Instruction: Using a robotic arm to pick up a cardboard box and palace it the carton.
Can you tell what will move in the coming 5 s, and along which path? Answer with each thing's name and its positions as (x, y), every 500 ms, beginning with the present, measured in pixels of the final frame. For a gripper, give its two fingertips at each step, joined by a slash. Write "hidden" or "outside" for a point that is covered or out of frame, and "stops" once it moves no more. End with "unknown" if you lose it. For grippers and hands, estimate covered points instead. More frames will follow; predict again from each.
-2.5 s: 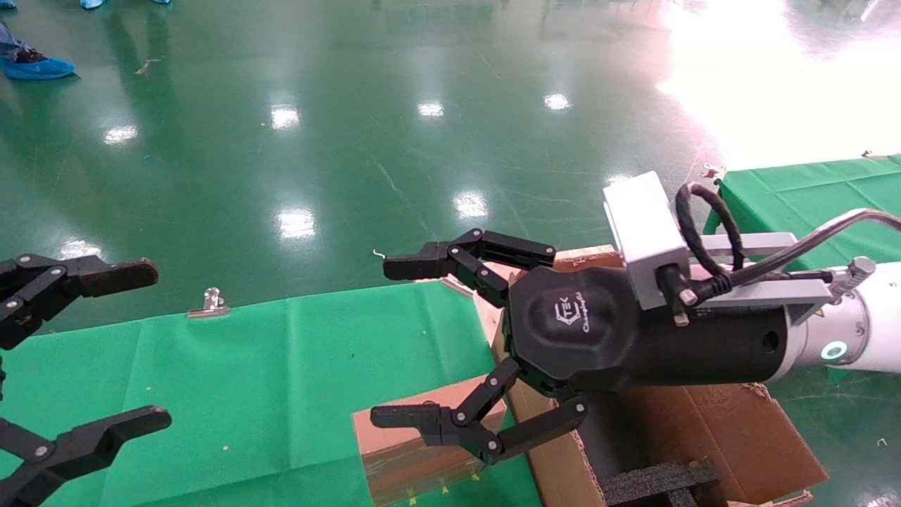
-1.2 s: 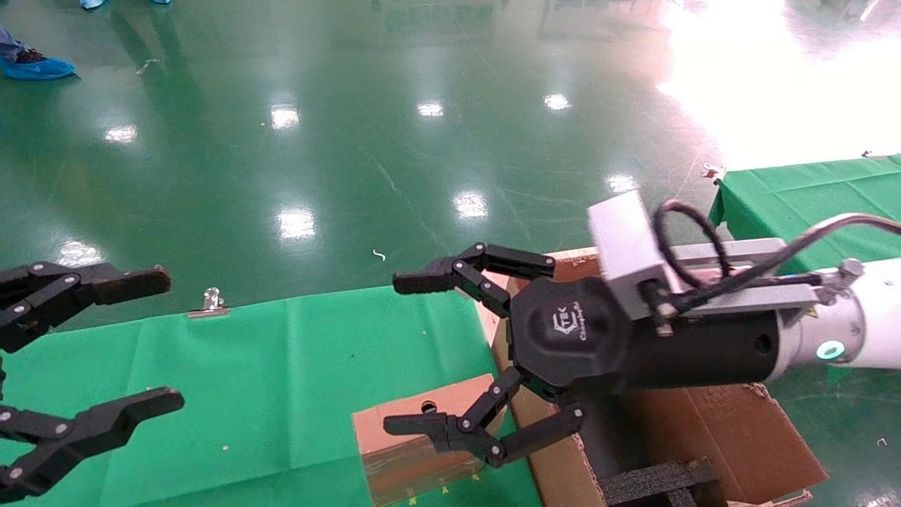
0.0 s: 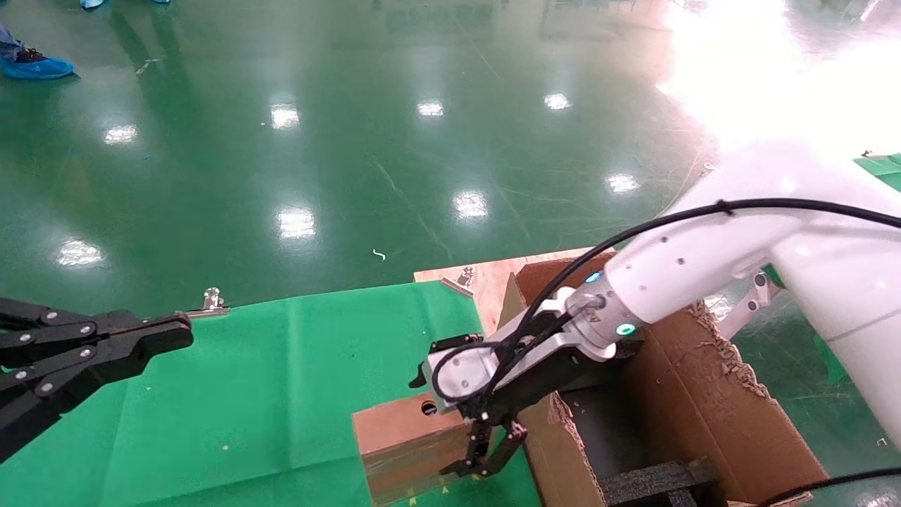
small brown cardboard box: (429, 439) (429, 439) (429, 439) (431, 437) (433, 413) (458, 360) (499, 288) (555, 238) (672, 272) (679, 283) (686, 280)
robot's left gripper: (83, 355)/(82, 343) (83, 353)/(82, 345) (82, 367)/(78, 332) (71, 401)/(61, 309) (54, 427)/(43, 297) stops
robot's right gripper: (446, 463)/(420, 395) (459, 456)/(427, 394) (456, 455)/(426, 397) (448, 448)/(428, 408) (441, 426)/(430, 404) (439, 309)/(429, 286) (460, 233)/(450, 209) (559, 223)/(552, 200) (663, 254)/(658, 232) (688, 271)/(683, 248) (689, 269)/(691, 250)

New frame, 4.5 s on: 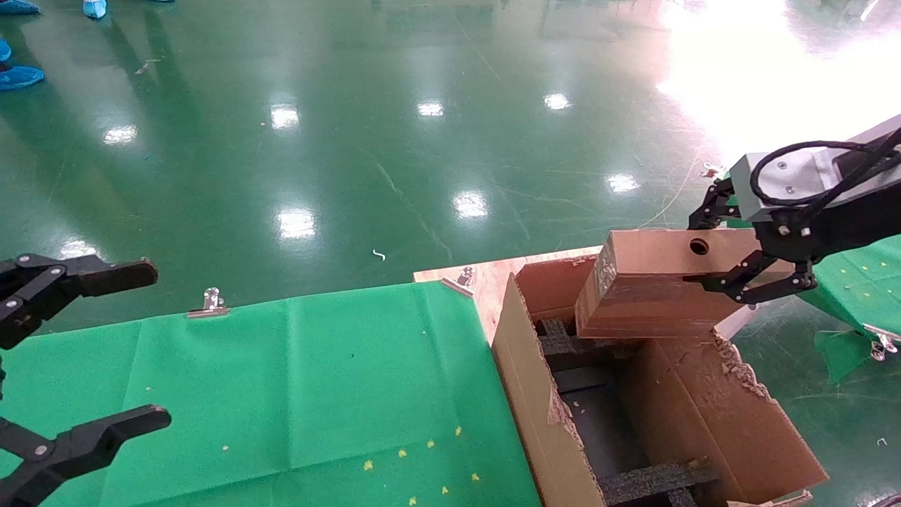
small brown cardboard box: (679, 283) (686, 280) (700, 307) (728, 318) (727, 319) (723, 328) (711, 359) (715, 352) (709, 352) (698, 365) (687, 380)
robot's right gripper: (688, 271)/(683, 248) (689, 269)/(691, 250) (716, 286)/(730, 274) (733, 289)/(749, 281) (733, 285)/(750, 278) (727, 291)/(745, 287) (714, 323)/(731, 319) (717, 319)/(734, 315) (717, 320)/(732, 316) (701, 336)/(714, 332) (692, 354)/(705, 349)

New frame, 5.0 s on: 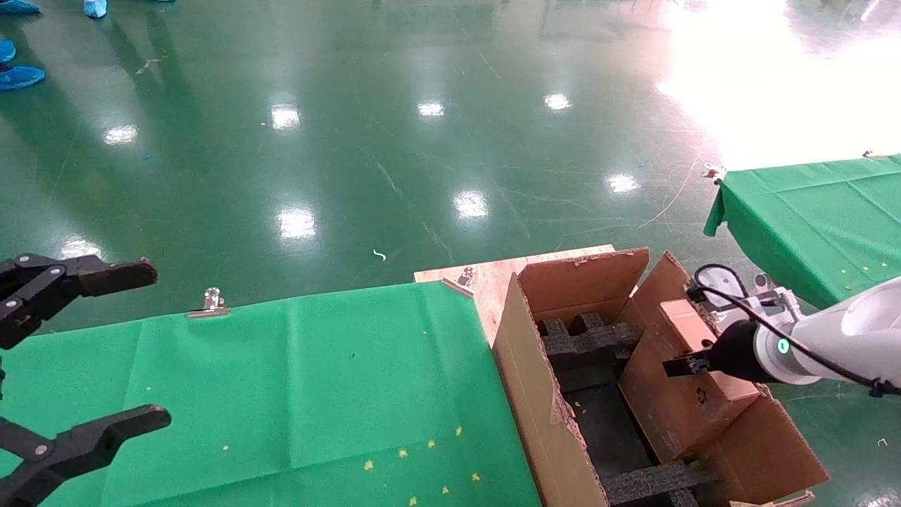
small brown cardboard box: (687, 380) (680, 393) (678, 400) (677, 403) (667, 404) (652, 406) (649, 408) stops
robot's right gripper: (692, 354)/(705, 349) (685, 375)/(697, 371) (681, 393)/(694, 389) (679, 395)/(692, 391) (677, 391)/(695, 385) (665, 369)/(700, 358) (599, 266)/(646, 253) (522, 200)/(571, 193) (498, 221)/(546, 210) (440, 280)/(482, 256) (389, 334)/(422, 288)

